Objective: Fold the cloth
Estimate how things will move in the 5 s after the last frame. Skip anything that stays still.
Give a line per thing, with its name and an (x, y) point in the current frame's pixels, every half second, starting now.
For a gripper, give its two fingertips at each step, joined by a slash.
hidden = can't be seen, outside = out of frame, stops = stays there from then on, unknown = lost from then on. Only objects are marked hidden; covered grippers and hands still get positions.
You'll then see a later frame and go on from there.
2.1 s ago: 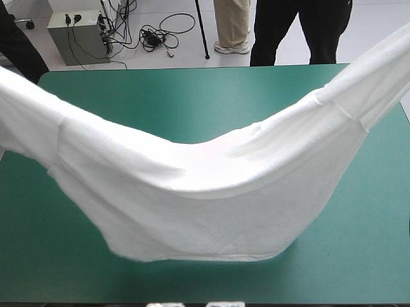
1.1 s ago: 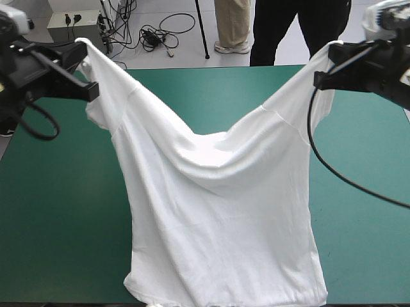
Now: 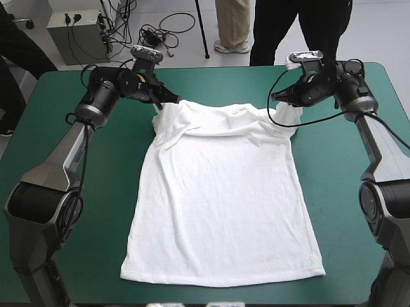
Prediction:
white T-shirt: (222, 196) (222, 196) (222, 196) (222, 196) (222, 196) (222, 196) (222, 196) (223, 188) (227, 153) (229, 125) (228, 121)
left gripper: (152, 106)/(160, 99) (135, 108)/(149, 86) (118, 184)/(135, 156) (113, 255)/(132, 227) (124, 273)/(135, 258) (127, 268)/(130, 264) (127, 268)/(130, 264) (131, 250)/(133, 247) (142, 171)/(144, 167) (151, 111)/(152, 107) outside
right gripper: (293, 106)/(286, 100) (319, 93)/(314, 74) (321, 145)/(314, 121) (319, 210)/(309, 184) (316, 255)/(305, 231) (311, 268)/(302, 249) (308, 269)/(303, 259) (309, 252)/(307, 249) (322, 167)/(321, 164) (332, 103)/(331, 99) outside

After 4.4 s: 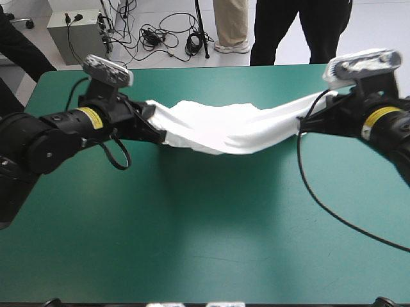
white T-shirt: (229, 126) (228, 122) (226, 118) (224, 89) (217, 30) (229, 83) (224, 126) (230, 158) (233, 173) stops
left gripper: (151, 111)/(152, 107) outside outside outside outside (145, 78)/(147, 75) (141, 180)/(143, 177) (148, 237)/(150, 234) (146, 259)/(149, 256) (143, 262)/(149, 254) (139, 235)/(155, 214)
right gripper: (332, 103)/(331, 99) outside outside outside outside (306, 74)/(305, 71) (314, 172)/(313, 169) (325, 231)/(324, 228) (327, 256)/(325, 251) (325, 258)/(321, 243) (333, 217)/(327, 193)

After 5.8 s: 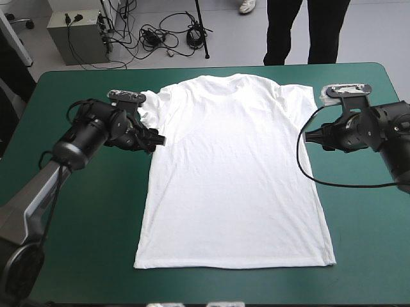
white T-shirt: (233, 174) (233, 174) (233, 174) (233, 173) (230, 171) (228, 167) (222, 159) (218, 152) (224, 119) (230, 100) (233, 114)
left gripper: (147, 153)/(156, 131) (150, 155)/(157, 140) (154, 157)/(158, 150) (156, 157)/(159, 154) (153, 147)/(155, 144) (147, 134)/(150, 132) (126, 118)/(128, 115) (109, 103)/(110, 99) (131, 60)/(133, 57) (147, 66)/(149, 62) (151, 108)/(153, 105)
right gripper: (329, 149)/(325, 126) (318, 149)/(315, 133) (308, 149)/(305, 139) (300, 147)/(298, 143) (303, 141)/(301, 138) (308, 130)/(306, 127) (314, 112)/(313, 109) (320, 95)/(318, 92) (310, 60)/(308, 57) (305, 62)/(304, 59) (306, 110)/(304, 107)

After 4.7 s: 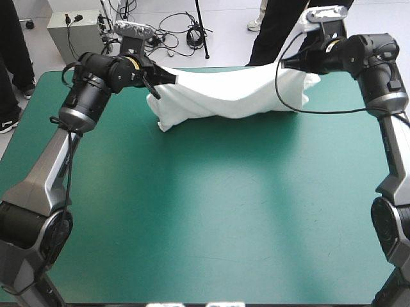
white T-shirt: (232, 93) (233, 127) (227, 154) (229, 167) (230, 181) (231, 183) stops
left gripper: (152, 72)/(154, 69) (150, 132)/(153, 130) (141, 189)/(144, 187) (135, 192)/(143, 179) (129, 194)/(141, 171) (131, 192)/(142, 174) (134, 190)/(143, 178) (137, 187)/(143, 183) (142, 179)/(145, 177) (163, 178)/(165, 175) (171, 185)/(178, 183)
right gripper: (304, 67)/(302, 63) (307, 139)/(305, 136) (311, 183)/(309, 180) (315, 180)/(310, 169) (318, 177)/(312, 158) (324, 170)/(317, 149) (330, 162)/(323, 140) (336, 154)/(329, 131) stops

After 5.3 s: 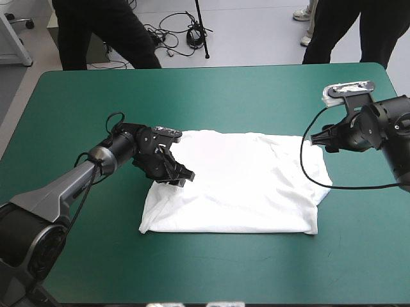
left gripper: (168, 185)/(183, 183) (168, 182)/(181, 163) (158, 170)/(168, 146) (156, 172)/(167, 148) (155, 174)/(167, 149) (153, 174)/(165, 150) (149, 176)/(162, 151) (138, 183)/(150, 159) (132, 210)/(145, 187) (143, 228)/(155, 207) (147, 225)/(152, 219)
right gripper: (332, 151)/(325, 128) (334, 158)/(328, 136) (316, 180)/(313, 165) (305, 174)/(303, 164) (295, 168)/(292, 163) (282, 170)/(280, 167) (274, 170)/(269, 160) (292, 152)/(284, 133) (318, 167)/(310, 144) (332, 195)/(325, 170) (323, 221)/(317, 196)

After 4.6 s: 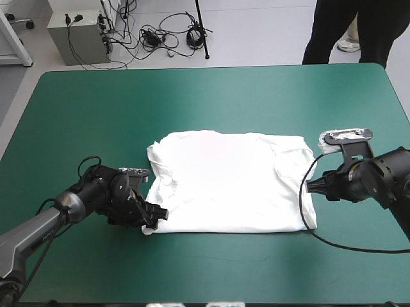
white T-shirt: (230, 183) (230, 183) (230, 183) (230, 183) (231, 183) (232, 182) (233, 174) (234, 166) (234, 161) stops
left gripper: (146, 229)/(158, 208) (147, 224)/(151, 221) (148, 224)/(151, 221) (148, 224)/(151, 221) (146, 219)/(149, 216) (143, 205)/(145, 202) (151, 184)/(154, 181) (160, 164)/(163, 160) (168, 151)/(172, 146) (174, 161)/(181, 149) (179, 169)/(190, 151)
right gripper: (333, 199)/(327, 174) (321, 225)/(314, 201) (306, 231)/(301, 210) (306, 228)/(303, 220) (313, 224)/(311, 220) (318, 207)/(316, 204) (310, 190)/(308, 184) (302, 172)/(300, 164) (301, 158)/(298, 146) (319, 153)/(315, 135) (338, 149)/(334, 125)

